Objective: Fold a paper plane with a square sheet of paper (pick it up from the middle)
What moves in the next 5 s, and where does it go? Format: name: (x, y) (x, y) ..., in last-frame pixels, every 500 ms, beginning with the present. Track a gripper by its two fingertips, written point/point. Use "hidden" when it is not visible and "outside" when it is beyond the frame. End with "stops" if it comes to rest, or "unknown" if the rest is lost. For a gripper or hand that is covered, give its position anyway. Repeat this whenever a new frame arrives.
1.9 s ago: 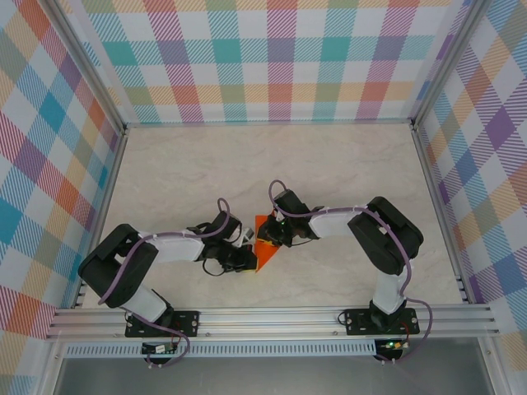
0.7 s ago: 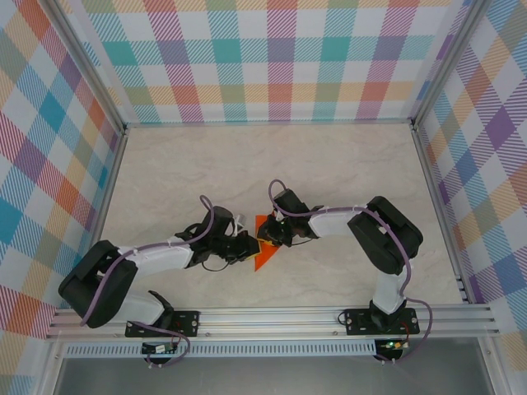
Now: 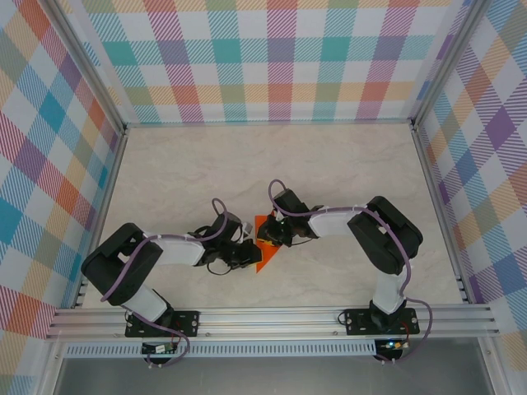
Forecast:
robot's left gripper: (261, 262)/(263, 261) (257, 275)/(259, 275) (250, 266)/(253, 265) (259, 253)/(261, 252) (255, 256)/(259, 254) (264, 250)/(267, 249) (263, 255)/(263, 255) (258, 256)/(258, 256) stops
robot's right gripper: (259, 238)/(263, 240) (260, 238)/(263, 240) (259, 238)/(263, 240) (260, 238)/(264, 240) (260, 238)/(264, 240) (260, 238)/(264, 241) (260, 237)/(264, 240) (264, 226)/(264, 226) (264, 236)/(264, 236) (279, 213)/(280, 213) (267, 211)/(268, 211)

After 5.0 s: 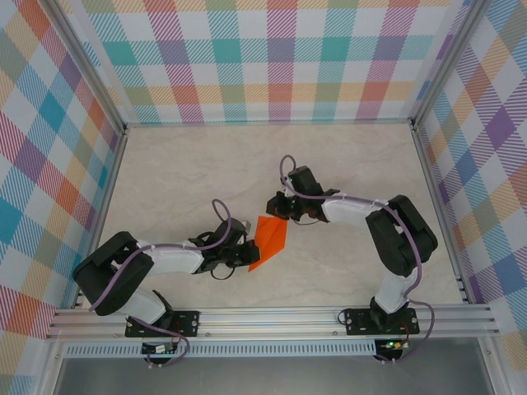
robot's left gripper: (258, 257)/(258, 257) (258, 257)/(258, 257) (258, 257)/(258, 257) (258, 257)/(258, 257) (249, 268)/(249, 268) (247, 266)/(250, 265) (250, 270)/(254, 269) (227, 268)/(237, 266) (242, 247)/(256, 244) (247, 250)/(258, 247) (248, 251)/(254, 249)
robot's right gripper: (267, 210)/(268, 210) (278, 221)/(278, 222) (273, 208)/(275, 209) (265, 237)/(266, 237) (266, 237)/(266, 237) (266, 237)/(266, 237) (266, 237)/(266, 237) (266, 237)/(268, 238) (281, 235)/(292, 241) (276, 240)/(286, 246) (272, 239)/(280, 244)

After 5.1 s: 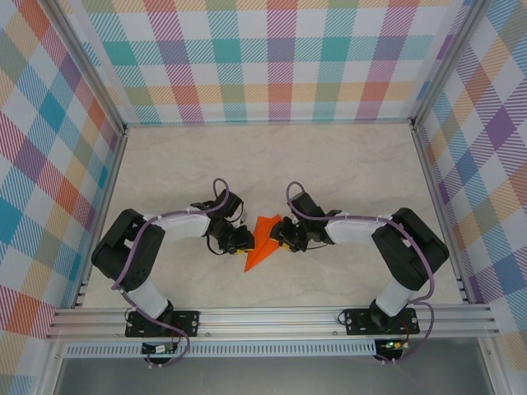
orange folded paper: (263, 239) (262, 239) (262, 238) (261, 237) (259, 236) (258, 230) (253, 238) (247, 246) stops
robot's left gripper: (248, 251)/(254, 249) (247, 250)/(249, 249) (247, 250)/(250, 250) (247, 250)/(249, 250) (247, 249)/(249, 249) (233, 240)/(239, 238) (197, 247)/(207, 243) (179, 252)/(191, 245) (204, 251)/(218, 243) (218, 255)/(232, 246) (219, 253)/(237, 243)
robot's right gripper: (271, 238)/(279, 244) (267, 231)/(277, 237) (269, 244)/(281, 252) (264, 239)/(273, 246) (256, 233)/(266, 240) (255, 229)/(256, 229) (283, 220)/(286, 219) (237, 250)/(252, 244) (264, 245)/(276, 245) (248, 258)/(250, 258) (252, 256)/(255, 256)

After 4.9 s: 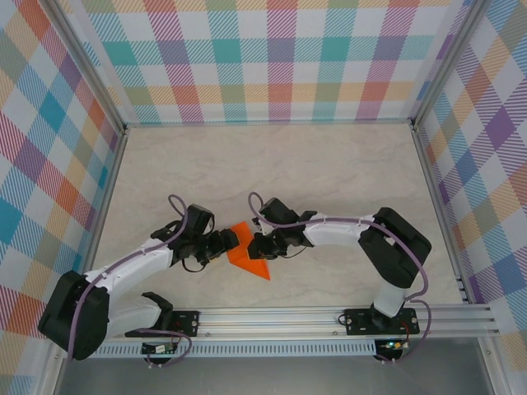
orange folded paper: (247, 249) (249, 247) (249, 247) (251, 244) (251, 244) (251, 244) (248, 240) stops
robot's left gripper: (219, 253)/(236, 244) (224, 252)/(242, 242) (231, 247)/(247, 237) (233, 242)/(243, 231) (233, 245)/(243, 234) (237, 246)/(243, 240) (239, 240)/(239, 240) (232, 239)/(232, 239) (234, 240)/(234, 240) (236, 236)/(236, 236) (237, 236)/(237, 236)
robot's right gripper: (250, 257)/(253, 257) (257, 256)/(260, 257) (257, 255)/(260, 256) (257, 254)/(260, 256) (259, 255)/(262, 256) (260, 255)/(262, 256) (263, 248)/(269, 250) (254, 258)/(266, 253) (241, 266)/(252, 254) (246, 263)/(255, 253) (251, 257)/(258, 249)

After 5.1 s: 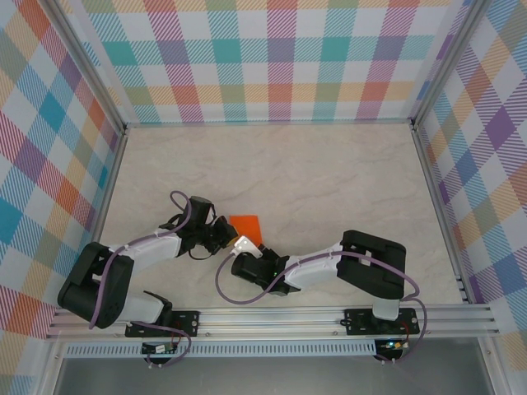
orange folded paper: (248, 239) (252, 239) (261, 236) stops
robot's left gripper: (237, 236)/(237, 236) (232, 240)/(241, 230) (222, 241)/(236, 228) (222, 241)/(236, 228) (226, 240)/(239, 229) (243, 239)/(253, 230) (256, 229)/(266, 221) (257, 231)/(266, 223) (257, 231)/(267, 224) (255, 226)/(265, 218) (260, 231)/(271, 224)
robot's right gripper: (252, 256)/(258, 249) (257, 254)/(259, 252) (268, 252)/(270, 251) (266, 252)/(268, 252) (265, 253)/(268, 252) (263, 252)/(266, 252) (263, 252)/(266, 252) (261, 252)/(267, 253) (263, 254)/(268, 254) stops

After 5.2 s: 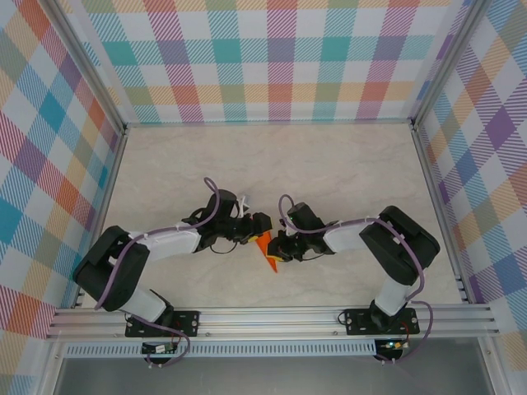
robot's left gripper: (263, 234)/(274, 227) (266, 233)/(277, 227) (268, 231)/(278, 225) (263, 234)/(274, 227) (263, 236)/(274, 230) (262, 223)/(275, 217) (264, 232)/(277, 226) (267, 234)/(280, 228) (268, 237)/(280, 232) stops
robot's right gripper: (266, 255)/(268, 256) (266, 255)/(268, 256) (266, 255)/(268, 257) (264, 255)/(268, 257) (265, 255)/(269, 256) (267, 256)/(268, 256) (267, 256)/(268, 256) (266, 255)/(268, 256) (269, 253)/(273, 254) (272, 260)/(273, 260) (272, 263)/(276, 264)

